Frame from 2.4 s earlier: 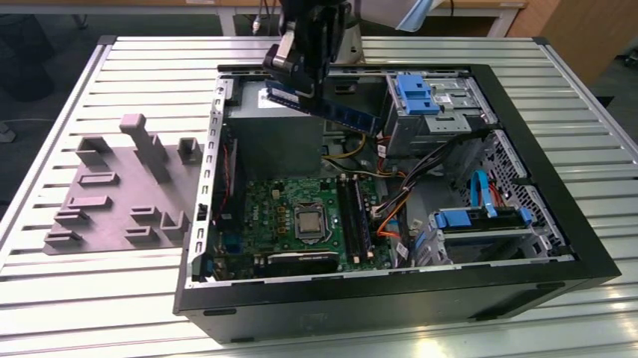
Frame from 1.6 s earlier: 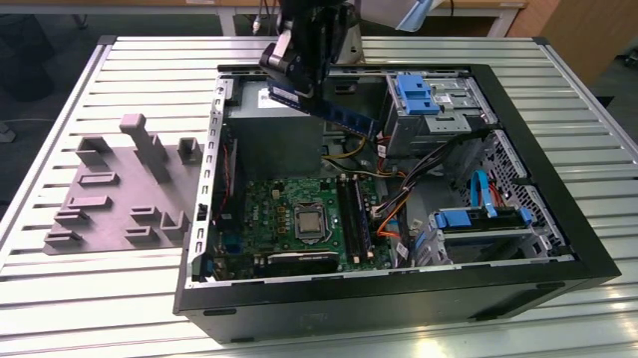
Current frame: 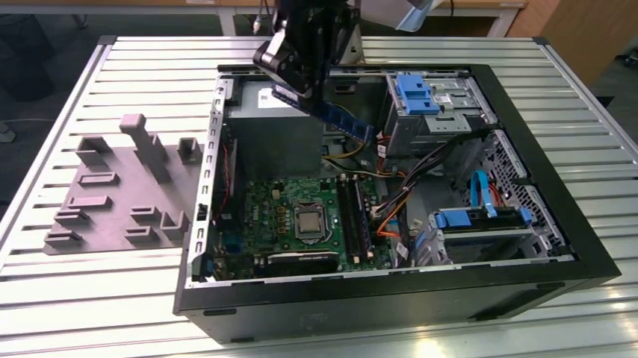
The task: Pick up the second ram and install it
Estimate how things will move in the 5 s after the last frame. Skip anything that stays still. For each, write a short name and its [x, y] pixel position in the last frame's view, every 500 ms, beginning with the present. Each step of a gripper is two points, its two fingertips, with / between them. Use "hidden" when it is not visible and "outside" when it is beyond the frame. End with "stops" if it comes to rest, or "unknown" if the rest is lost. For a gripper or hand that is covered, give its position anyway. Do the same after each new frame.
blue RAM stick: [322, 113] [321, 114] [320, 115] [320, 117] [319, 118] [318, 119] [317, 121] [315, 122] [313, 124] [311, 125] [308, 126]

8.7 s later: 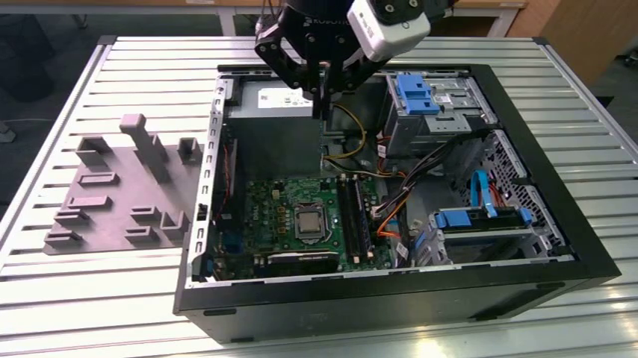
blue RAM stick: [323, 129] [326, 131] [329, 133] [332, 136] [335, 138] [337, 139] [338, 141] [339, 143] [342, 150] [345, 156] [348, 163]
gripper: [322, 125]/[318, 125] [323, 126]/[320, 126] [329, 127]/[325, 127] [333, 130]/[329, 130] [334, 135]/[330, 135] [334, 137]/[331, 137] [334, 137]/[331, 137] [338, 137]/[334, 138] [340, 140]/[336, 141] [342, 145]/[339, 145] [347, 150]/[344, 150]

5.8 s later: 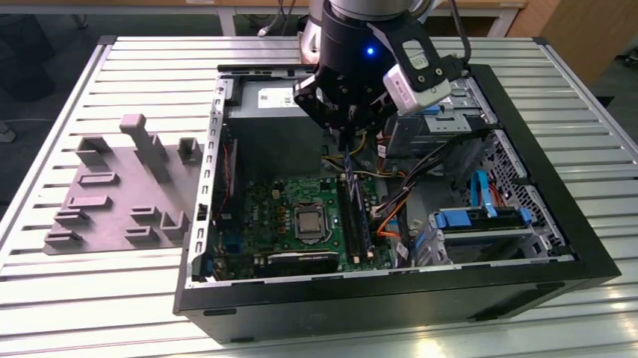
blue RAM stick: [350, 168] [350, 168] [350, 168] [350, 168] [350, 171] [349, 176] [349, 178] [349, 181] [350, 183] [350, 186] [350, 190]
gripper: [348, 154]/[344, 154] [348, 154]/[344, 154] [348, 154]/[344, 154] [348, 154]/[344, 154] [347, 155]/[344, 155] [347, 160]/[343, 160] [346, 165]/[343, 165] [346, 166]/[343, 166] [346, 166]/[343, 166] [349, 168]/[346, 168] [349, 172]/[346, 172]

